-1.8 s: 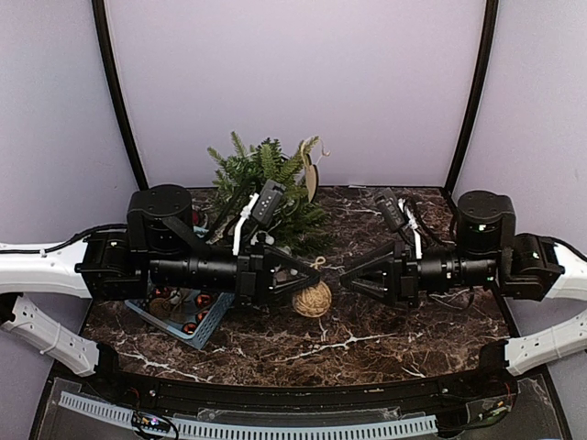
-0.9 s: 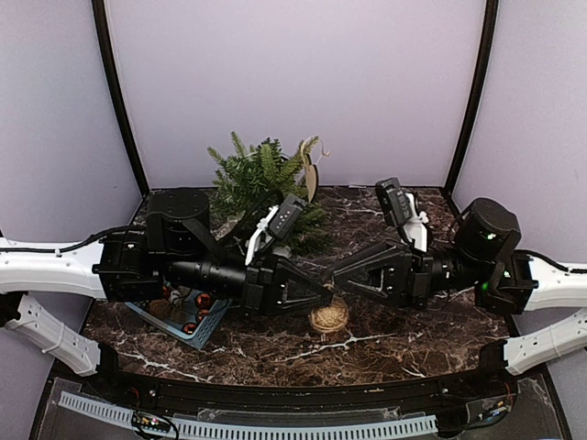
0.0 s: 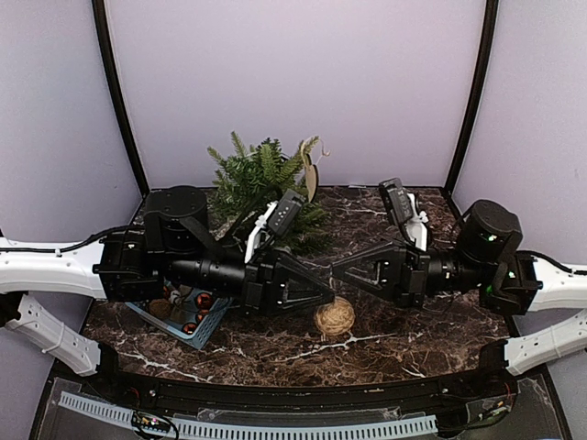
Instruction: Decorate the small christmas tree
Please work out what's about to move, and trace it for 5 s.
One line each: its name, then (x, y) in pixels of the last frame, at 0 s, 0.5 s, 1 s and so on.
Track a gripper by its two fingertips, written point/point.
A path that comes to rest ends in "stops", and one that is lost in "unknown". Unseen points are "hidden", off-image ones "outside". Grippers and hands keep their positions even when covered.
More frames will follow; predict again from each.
twine ball ornament: (335, 315) (330, 307) (329, 305) (338, 305) (345, 302) (343, 304) (341, 306) (338, 309) (336, 311) (334, 314) (332, 316)
right gripper: (332, 272)/(332, 268) (332, 272)/(332, 268) (334, 271)/(334, 267) (342, 268)/(342, 264) (348, 266)/(348, 262) (347, 269)/(347, 265) (346, 273)/(346, 268) (345, 276)/(345, 271) (344, 279)/(344, 274) (343, 282)/(343, 277) (342, 286)/(342, 280)

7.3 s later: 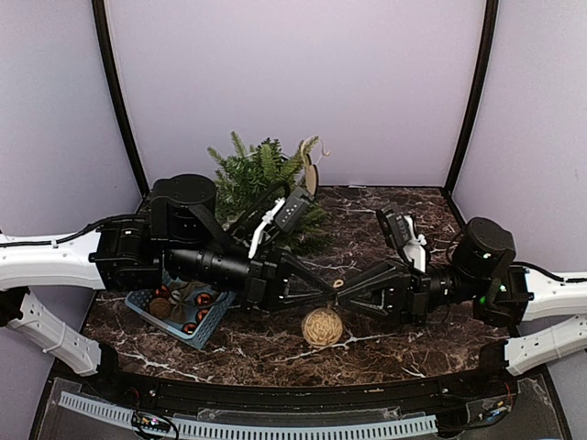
twine ball ornament: (322, 327) (325, 329) (329, 329) (333, 326) (337, 304) (341, 283) (330, 265) (332, 242) (332, 232) (328, 228) (326, 229)
left gripper: (335, 295)/(335, 291) (335, 296)/(335, 292) (336, 296)/(336, 292) (336, 293)/(336, 290) (331, 284)/(331, 280) (325, 275)/(325, 272) (320, 260)/(319, 257) (316, 242)/(315, 239) (314, 229)/(314, 226) (314, 221)/(313, 218) (314, 221)/(313, 218)
right gripper: (338, 301)/(337, 293) (335, 302)/(335, 295) (334, 304)/(334, 296) (332, 304)/(332, 298) (344, 277)/(344, 272) (341, 260)/(341, 255) (335, 242)/(335, 238) (333, 223)/(333, 220) (330, 211)/(330, 209) (329, 204)/(329, 201) (324, 205)/(324, 202)

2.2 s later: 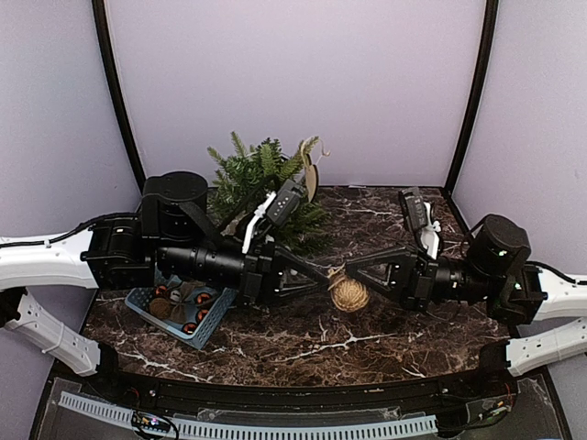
twine ball ornament: (349, 292) (335, 276) (331, 254) (332, 238) (330, 230) (327, 228) (326, 230) (328, 231) (333, 232) (330, 236) (321, 248)
left gripper: (328, 283)/(328, 280) (323, 269)/(323, 265) (318, 252)/(317, 249) (315, 236)/(314, 233) (314, 225)/(313, 222) (314, 220)/(313, 218) (313, 223)/(312, 220) (317, 226)/(312, 221) (324, 228)/(311, 219) (317, 222)/(305, 213) (312, 227)/(306, 220)
right gripper: (345, 269)/(345, 265) (338, 252)/(338, 248) (334, 233)/(334, 230) (331, 218)/(331, 215) (330, 207)/(330, 205) (327, 204)/(327, 201) (323, 206)/(323, 203) (327, 205)/(327, 202) (334, 201)/(335, 197) (339, 228)/(342, 224) (327, 243)/(330, 240)

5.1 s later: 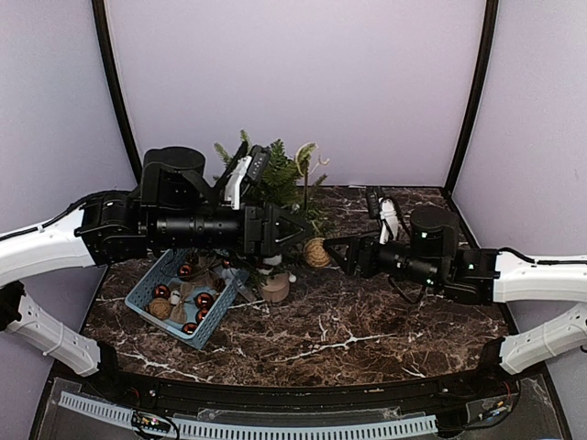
twine ball ornament: (317, 252) (321, 250) (325, 248) (327, 244) (327, 239) (327, 245) stops
left gripper: (313, 230)/(306, 223) (295, 227)/(290, 220) (278, 224)/(274, 218) (267, 225)/(264, 220) (260, 228)/(258, 224) (236, 228)/(235, 224) (215, 257)/(213, 251) (192, 287)/(192, 277) (168, 313)/(171, 298) (156, 315)/(169, 302) (150, 316)/(170, 307)
right gripper: (323, 244)/(326, 241) (318, 248)/(323, 244) (313, 252)/(320, 248) (318, 253)/(325, 248) (330, 251)/(335, 247) (347, 239)/(352, 235) (343, 234)/(349, 229) (353, 233)/(358, 228) (368, 233)/(373, 229) (377, 242)/(381, 237) (371, 251)/(376, 247)

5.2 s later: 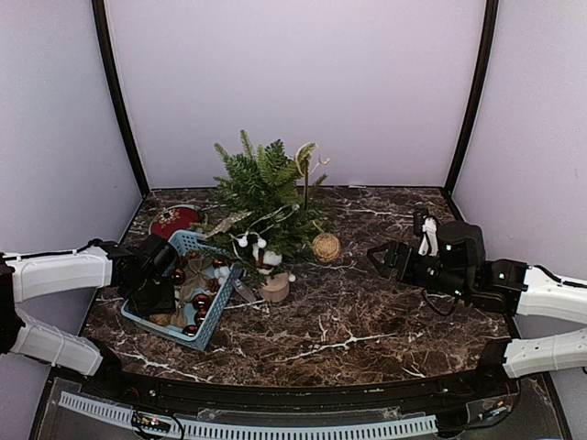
twine ball ornament: (326, 247) (326, 247) (326, 247) (326, 247) (326, 247) (326, 247) (326, 247) (326, 247) (326, 247) (315, 253) (301, 262)
twine ball ornament: (160, 316) (163, 318) (165, 319) (165, 327) (162, 332) (162, 306) (162, 276) (158, 269) (152, 266) (150, 269) (147, 273)
small christmas tree: (271, 215) (271, 215) (271, 215) (271, 215) (271, 215) (271, 215) (271, 215) (271, 215) (271, 215) (263, 217) (256, 218)
light blue plastic basket: (183, 291) (183, 291) (183, 291) (177, 294) (171, 296) stops
left gripper: (151, 318)/(172, 311) (149, 318)/(170, 309) (147, 318)/(169, 308) (150, 329)/(173, 321) (151, 334)/(173, 328) (157, 313)/(172, 306) (163, 288)/(171, 279) (164, 276)/(169, 267) (158, 271)/(163, 262) (155, 274)/(161, 265) (152, 278)/(158, 268)
right gripper: (367, 253)/(371, 248) (364, 253)/(368, 248) (361, 252)/(365, 247) (363, 249)/(368, 246) (361, 252)/(366, 248) (351, 264)/(355, 260) (338, 279)/(343, 274) (307, 274)/(311, 270) (282, 283)/(284, 279) (279, 285)/(282, 281) (278, 289)/(281, 284)

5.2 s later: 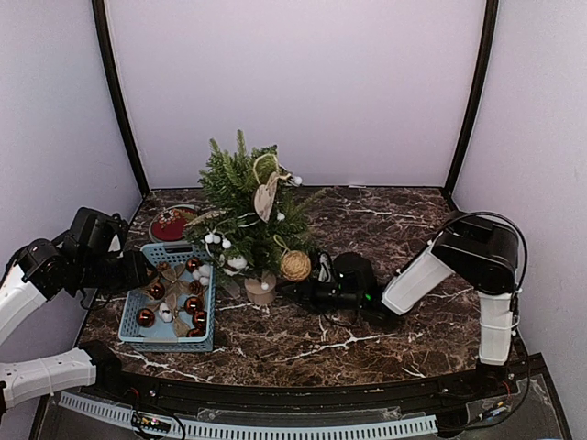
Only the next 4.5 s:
twine ball ornament: (295, 266) (295, 266) (285, 270) (230, 290) stops
twine ball ornament: (146, 274) (146, 274) (146, 274) (144, 274) (142, 278) (140, 282) (140, 283) (150, 267) (169, 260) (185, 264)
small christmas tree: (253, 219) (253, 219) (250, 220) (231, 225) stops
left gripper: (151, 280)/(157, 269) (151, 280)/(157, 269) (151, 280)/(157, 269) (149, 280)/(154, 269) (147, 281)/(152, 273) (145, 283)/(149, 276) (145, 283)/(148, 276) (154, 266)/(157, 259) (174, 259)/(175, 253) (193, 268)/(191, 258)
right gripper: (278, 291)/(281, 285) (280, 279)/(283, 273) (273, 289)/(275, 282) (253, 294)/(256, 289) (277, 279)/(280, 274) (302, 263)/(305, 259) (323, 249)/(326, 246) (317, 250)/(320, 246) (322, 236)/(325, 233) (321, 236)/(324, 232)

